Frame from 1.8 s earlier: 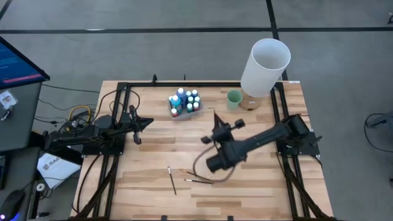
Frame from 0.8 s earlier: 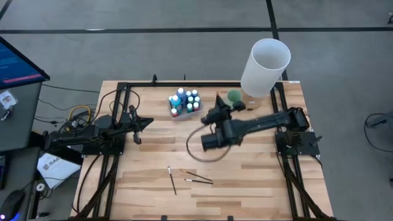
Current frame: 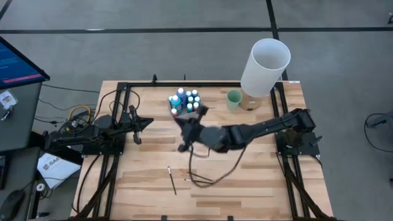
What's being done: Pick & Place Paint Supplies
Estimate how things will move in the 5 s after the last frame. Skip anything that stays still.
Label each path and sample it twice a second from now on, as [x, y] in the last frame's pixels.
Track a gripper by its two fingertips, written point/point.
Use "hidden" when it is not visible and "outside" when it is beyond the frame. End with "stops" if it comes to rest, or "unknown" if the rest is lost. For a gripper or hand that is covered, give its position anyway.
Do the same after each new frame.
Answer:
orange fan paintbrush: [178, 123] [201, 105] [217, 90] [216, 88] [217, 87] [218, 86] [220, 86] [222, 87] [230, 91] stops
robot's right gripper: [175, 119]/[175, 119] [212, 102]/[212, 102] [217, 81]/[217, 81] [216, 81]/[216, 81] [217, 79]/[217, 79] [218, 77]/[218, 77] [220, 77]/[220, 77] [221, 79]/[221, 79] [218, 82]/[224, 80] [222, 101]/[231, 98] [188, 118]/[191, 115]

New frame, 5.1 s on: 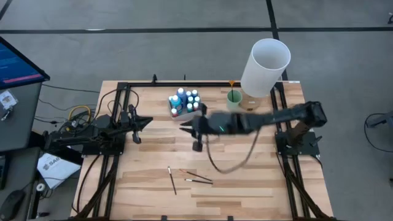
robot's right gripper: [180, 127]/[181, 124] [233, 126]/[236, 124] [265, 140]/[266, 140] [270, 146]/[272, 145] [273, 147]/[275, 146] [273, 147]/[274, 146] [270, 148]/[270, 148] [267, 146]/[267, 146] [275, 145]/[275, 145] [275, 145]/[275, 145] [272, 147]/[272, 147]

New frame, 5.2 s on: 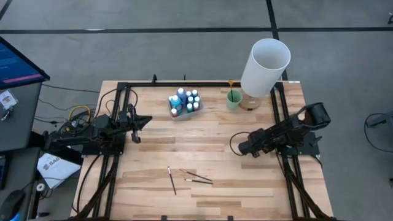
thin black paintbrush: [279, 161] [279, 161] [279, 161] [279, 160] [275, 158] [271, 161] [272, 162] [272, 162] [272, 160] [266, 164] [242, 161]
robot's right gripper: [272, 148]/[272, 148] [269, 148]/[269, 148] [275, 148]/[275, 148] [273, 148]/[273, 148] [275, 148]/[275, 148] [266, 154]/[266, 154] [270, 156]/[274, 154] [271, 157]/[275, 156] [273, 160]/[275, 159] [260, 164]/[260, 164] [240, 157]/[240, 157]

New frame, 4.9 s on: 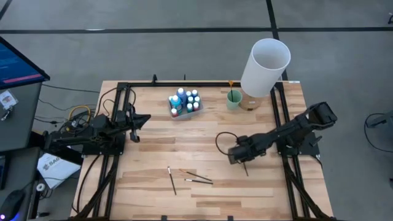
thin black paintbrush: [243, 161] [236, 157] [230, 137] [224, 117] [223, 100] [226, 92] [227, 92] [228, 92] [228, 94] [230, 98] [230, 98]
robot's right gripper: [242, 158]/[242, 158] [235, 153]/[235, 153] [225, 135]/[225, 135] [220, 115]/[220, 115] [224, 93]/[224, 93] [226, 86]/[226, 86] [228, 87]/[228, 87] [227, 89]/[227, 89] [226, 89]/[228, 88] [213, 97]/[216, 94] [188, 146]/[190, 141]

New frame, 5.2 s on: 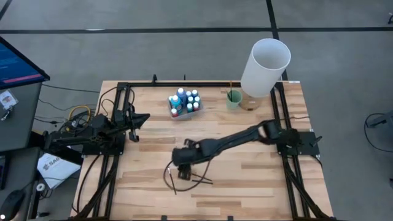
black paintbrush with orange tip: [196, 175] [196, 175] [199, 171] [202, 168] [193, 161] [211, 126] [224, 102] hidden hidden [209, 95] [222, 90]
robot's right gripper: [179, 164]/[181, 158] [177, 170]/[179, 162] [180, 172]/[181, 166] [186, 163]/[186, 163] [187, 141]/[187, 141] [213, 109]/[213, 109] [226, 91]/[226, 91] [227, 85]/[227, 85] [192, 97]/[192, 97] [207, 84]/[207, 84] [221, 80]/[221, 80]

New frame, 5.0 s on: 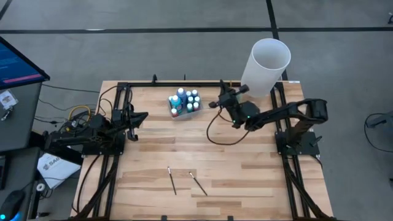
black paintbrush with orange tip: [222, 90] [225, 89] [230, 92] [232, 94] stops
robot's right gripper: [221, 80]/[221, 80] [222, 80]/[222, 80] [223, 82]/[226, 80] [196, 115]/[203, 110] [178, 162]/[182, 156] [189, 174]/[194, 167] [190, 175]/[194, 168] [193, 167]/[194, 167] [191, 141]/[191, 141] [205, 99]/[205, 99] [232, 89]/[232, 89]

